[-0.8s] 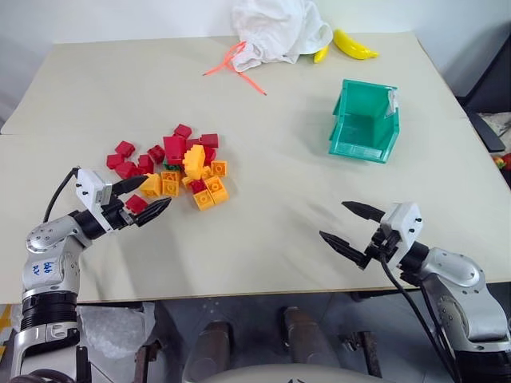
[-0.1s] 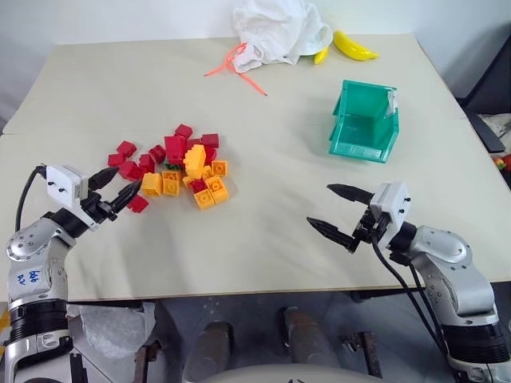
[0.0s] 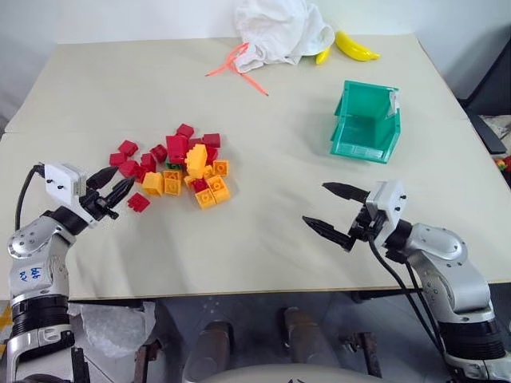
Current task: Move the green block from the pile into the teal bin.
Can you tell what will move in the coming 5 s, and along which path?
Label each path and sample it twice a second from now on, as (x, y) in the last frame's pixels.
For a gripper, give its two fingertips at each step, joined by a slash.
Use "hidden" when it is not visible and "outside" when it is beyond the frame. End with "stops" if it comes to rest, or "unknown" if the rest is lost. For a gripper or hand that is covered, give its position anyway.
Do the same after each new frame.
green block: (174, 162) (179, 161) hidden (179, 154) (176, 154) (172, 155) (172, 155) (170, 154) (168, 153) (165, 151) (207, 141)
long yellow block: (196, 160) (209, 160) (227, 169) (240, 175) (240, 176) (237, 175) (236, 175) (236, 175) (236, 175) (236, 175) (242, 174)
rectangular red block: (176, 147) (197, 145) (223, 138) (239, 134) (237, 134) (234, 133) (234, 132) (234, 132) (233, 132) (232, 132) (239, 132)
small red block: (210, 155) hidden (243, 158) (249, 160) (250, 162) (247, 161) (247, 160) (247, 160) (246, 160) (246, 160) (252, 160)
rectangular yellow block: hidden hidden hidden (202, 158) (197, 162) (193, 163) (192, 163) (192, 162) (192, 162) (192, 161) hidden
small yellow block: (153, 184) (159, 181) hidden (164, 177) hidden (155, 176) (155, 176) (156, 177) (157, 180) (158, 182) (164, 183)
left gripper: (118, 167)/(135, 177) (171, 146)/(178, 152) (206, 153)/(210, 156) (189, 148)/(192, 151) (178, 151)/(182, 154) (147, 159)/(159, 165) (124, 162)/(150, 172) (131, 161)/(159, 171) (143, 155)/(165, 163) (156, 150)/(171, 156) (198, 138)/(213, 149)
right gripper: (322, 184)/(303, 216) (317, 183)/(297, 216) (316, 181)/(296, 215) (315, 176)/(296, 211) (315, 173)/(296, 208) (311, 172)/(293, 207) (306, 168)/(290, 204) (306, 165)/(291, 202) (309, 165)/(294, 201) (312, 164)/(296, 200) (329, 159)/(311, 195)

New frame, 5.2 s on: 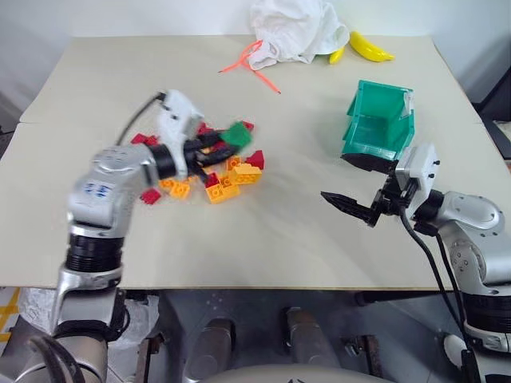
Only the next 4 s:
green block: (236, 136) (274, 172) (302, 202) (303, 202) (310, 191) (345, 162) (388, 111) (356, 112) (356, 110)
left gripper: (227, 132)/(240, 147) (256, 149)/(265, 175) (266, 148)/(271, 184) (230, 165)/(236, 199) (231, 161)/(237, 198) (245, 152)/(251, 190) (263, 130)/(276, 165) (238, 129)/(254, 161) (210, 146)/(227, 176)
right gripper: (340, 156)/(320, 192) (389, 176)/(361, 210) (419, 199)/(388, 232) (323, 189)/(308, 219) (318, 178)/(307, 199) (344, 149)/(337, 166) (405, 99)/(391, 110) (388, 126)/(366, 143) (368, 173)/(347, 204)

